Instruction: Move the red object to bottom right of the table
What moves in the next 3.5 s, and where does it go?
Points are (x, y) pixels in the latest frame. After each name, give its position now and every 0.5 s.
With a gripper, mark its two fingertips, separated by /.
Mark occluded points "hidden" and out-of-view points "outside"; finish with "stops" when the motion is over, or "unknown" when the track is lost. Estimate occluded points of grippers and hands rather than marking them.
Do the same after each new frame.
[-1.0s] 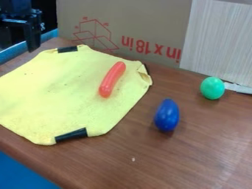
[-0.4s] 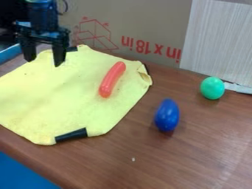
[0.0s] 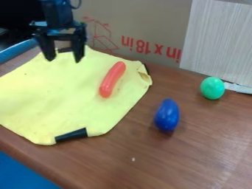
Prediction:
red toy sausage: (112, 79) (112, 79) (112, 79) (112, 80) (112, 81) (112, 83) (113, 112) (135, 141)
black robot gripper: (50, 60)/(78, 62) (76, 68)/(103, 70) (101, 75)/(128, 78) (103, 80)/(123, 83) (104, 83)/(121, 88) (104, 84)/(123, 91) (106, 110)/(125, 122) (126, 137)/(146, 152)

